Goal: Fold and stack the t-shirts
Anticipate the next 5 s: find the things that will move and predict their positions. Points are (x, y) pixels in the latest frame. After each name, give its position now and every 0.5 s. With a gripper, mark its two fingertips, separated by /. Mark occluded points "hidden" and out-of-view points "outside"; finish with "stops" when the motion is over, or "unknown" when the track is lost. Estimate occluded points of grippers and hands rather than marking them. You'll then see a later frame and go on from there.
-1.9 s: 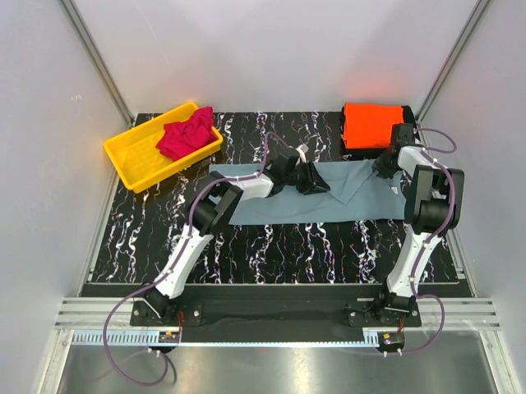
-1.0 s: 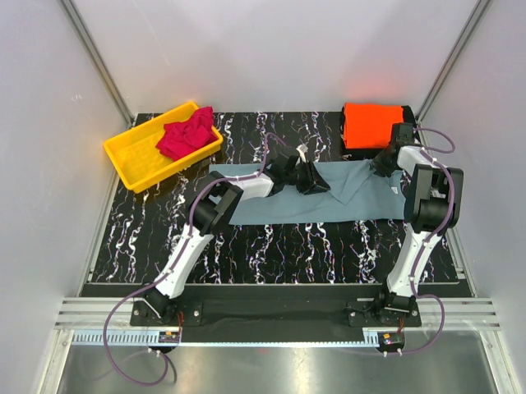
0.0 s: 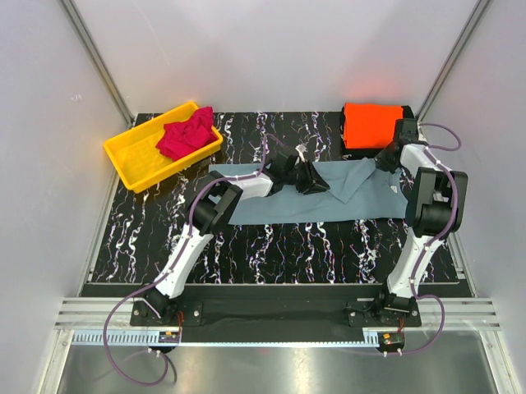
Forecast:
grey-blue t-shirt: (307, 192) (307, 191) (308, 191) (308, 191) (308, 191) (308, 191) (306, 193) (302, 197) (302, 197) (302, 197) (290, 204)
robot's left gripper: (324, 189)/(327, 186) (324, 189)/(327, 187) (324, 189)/(327, 187) (323, 189)/(327, 187) (323, 189)/(326, 187) (304, 184)/(312, 181) (252, 209)/(260, 206) (223, 238)/(230, 234) (237, 198)/(237, 198) (230, 219)/(230, 219) (215, 231)/(215, 231)
robot's right gripper: (379, 167)/(379, 167) (382, 179)/(382, 179) (389, 183)/(389, 183) (389, 185)/(389, 185) (390, 189)/(390, 189) (383, 171)/(385, 173) (349, 192)/(350, 193) (353, 184)/(357, 189) (354, 185)/(360, 190) (355, 183)/(360, 188) (357, 184)/(364, 191)

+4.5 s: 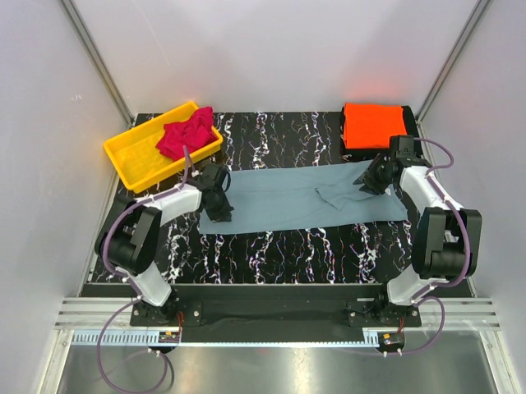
grey-blue t-shirt: (302, 197) (289, 204) (276, 209) (264, 212) (251, 215) (244, 212) (242, 205) (245, 202) (247, 202) (249, 205) (254, 202)
robot's left gripper: (230, 219)/(230, 219) (212, 234)/(212, 234) (225, 191)/(225, 191) (249, 199)/(249, 199) (217, 205)/(217, 205) (197, 215)/(198, 215) (205, 181)/(209, 179) (247, 226)/(249, 226) (253, 234)/(254, 234) (260, 238)/(262, 238) (278, 236)/(282, 235)
robot's right gripper: (355, 183)/(360, 188) (357, 186)/(363, 192) (357, 189)/(363, 195) (357, 190)/(363, 196) (339, 192)/(348, 199) (316, 192)/(323, 198) (306, 166)/(314, 169) (307, 146)/(316, 147) (328, 167)/(336, 172) (324, 166)/(330, 171) (327, 148)/(328, 148)

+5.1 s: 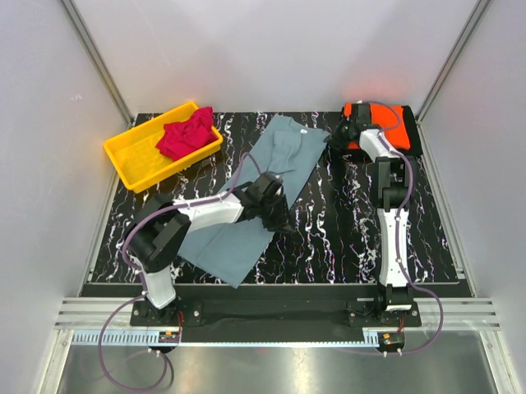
grey-blue t-shirt: (256, 200) (256, 198) (256, 198) (256, 198) (256, 198) (263, 202) (279, 211) (282, 213) (282, 213) (282, 213) (283, 202)
robot's left gripper: (289, 230)/(294, 229) (254, 194)/(259, 193) (201, 198)/(207, 194) (201, 202)/(208, 199) (202, 203)/(209, 200) (211, 209)/(219, 208) (230, 256)/(240, 257) (232, 283)/(243, 284) (232, 287)/(241, 287) (240, 287)/(240, 287) (251, 262)/(251, 262)
robot's right gripper: (326, 142)/(326, 142) (333, 154)/(342, 162) (281, 235)/(293, 240) (249, 275)/(262, 278) (240, 274)/(251, 277) (266, 282)/(266, 282) (312, 290)/(312, 290) (312, 291)/(320, 294) (311, 296)/(320, 299) (313, 296)/(313, 296) (314, 271)/(314, 271)

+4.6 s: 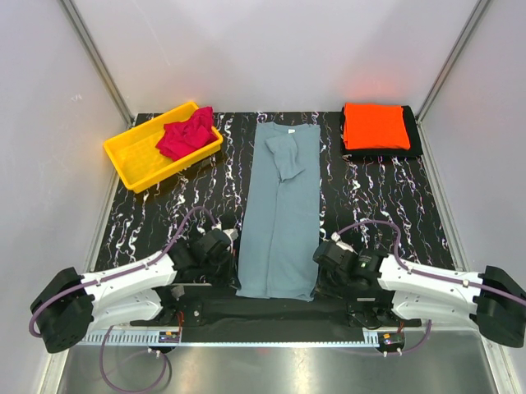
grey-blue t-shirt: (282, 213) (283, 200) (284, 185) (285, 177) (285, 174) (286, 173) (286, 173) (286, 173) (289, 178) (291, 186) (291, 186)
robot's left gripper: (240, 286)/(240, 286) (253, 254)/(253, 254) (255, 195)/(255, 195) (252, 170)/(252, 170) (249, 168)/(253, 166) (240, 179)/(249, 176) (245, 208)/(256, 206) (249, 213)/(253, 213) (251, 217)/(251, 217) (242, 234)/(251, 232) (250, 233)/(257, 230)
robot's right gripper: (313, 295)/(313, 295) (314, 262)/(314, 262) (318, 203)/(318, 203) (320, 174)/(320, 174) (320, 166)/(321, 166) (320, 179)/(329, 182) (320, 207)/(330, 210) (319, 217)/(325, 219) (325, 224)/(325, 224) (327, 233)/(332, 236) (325, 236)/(332, 242)

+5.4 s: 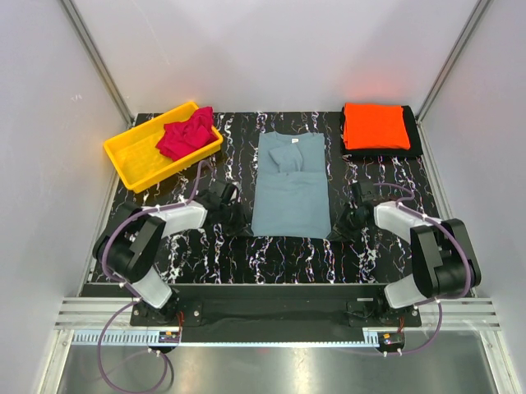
grey-blue t-shirt: (291, 186) (297, 195) (298, 202) (297, 179) (295, 168) (294, 167) (294, 167) (293, 169) (295, 182) (297, 189) (298, 189)
robot's left gripper: (253, 234)/(253, 234) (257, 229)/(257, 229) (257, 208)/(257, 208) (262, 146)/(262, 146) (262, 140)/(262, 140) (253, 137)/(259, 134) (259, 161)/(266, 160) (260, 179)/(262, 179) (259, 194)/(261, 194) (258, 179)/(263, 178) (273, 168)/(277, 168)
robot's right gripper: (329, 238)/(329, 238) (342, 233)/(342, 233) (344, 211)/(344, 211) (335, 159)/(335, 159) (327, 143)/(327, 143) (325, 142)/(335, 147) (323, 173)/(334, 179) (325, 188)/(325, 188) (327, 205)/(327, 205) (331, 202)/(337, 207) (298, 171)/(298, 171)

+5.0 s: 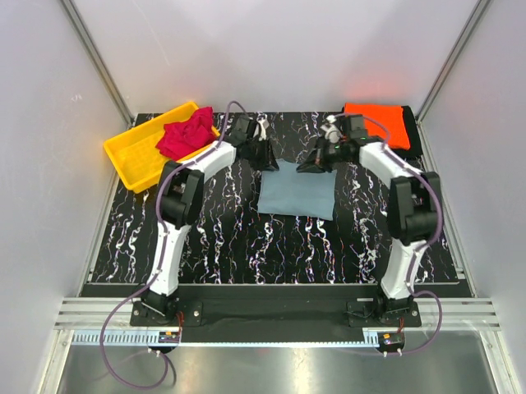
grey-blue t-shirt: (298, 189) (294, 186) (294, 186) (295, 186) (295, 186) (293, 186) (286, 184) stops
robot's left gripper: (273, 168)/(277, 168) (262, 164)/(266, 162) (261, 163)/(266, 162) (259, 163)/(264, 162) (258, 162)/(264, 161) (259, 202)/(266, 202) (246, 182)/(253, 181) (240, 184)/(248, 183) (237, 180)/(246, 179) (238, 195)/(247, 195) (241, 194)/(250, 194)
robot's right gripper: (298, 171)/(298, 171) (288, 190)/(289, 191) (293, 194)/(294, 195) (301, 197)/(302, 198) (319, 201)/(321, 203) (322, 192)/(331, 198) (322, 180)/(335, 187) (325, 181)/(326, 182) (317, 172)/(332, 178) (315, 172)/(328, 174) (321, 180)/(324, 180)

